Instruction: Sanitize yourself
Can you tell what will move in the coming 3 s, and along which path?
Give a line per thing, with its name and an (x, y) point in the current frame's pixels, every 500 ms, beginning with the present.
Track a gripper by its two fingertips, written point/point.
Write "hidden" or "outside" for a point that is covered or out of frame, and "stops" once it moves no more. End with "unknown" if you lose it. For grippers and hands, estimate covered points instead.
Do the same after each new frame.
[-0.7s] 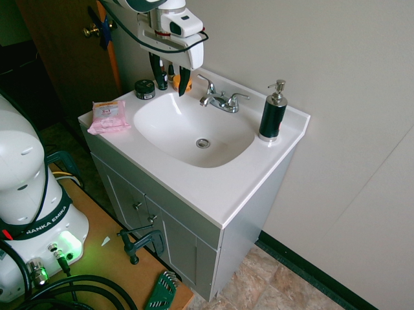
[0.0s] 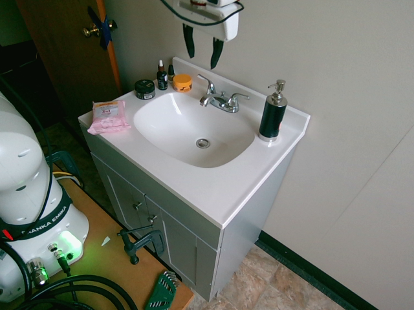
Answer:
gripper: (212, 68)/(193, 58) (258, 53)/(238, 42) (276, 64)/(262, 56) (279, 70)/(275, 67) (284, 77)/(283, 77) (283, 82)/(283, 82) (283, 77)/(283, 77)

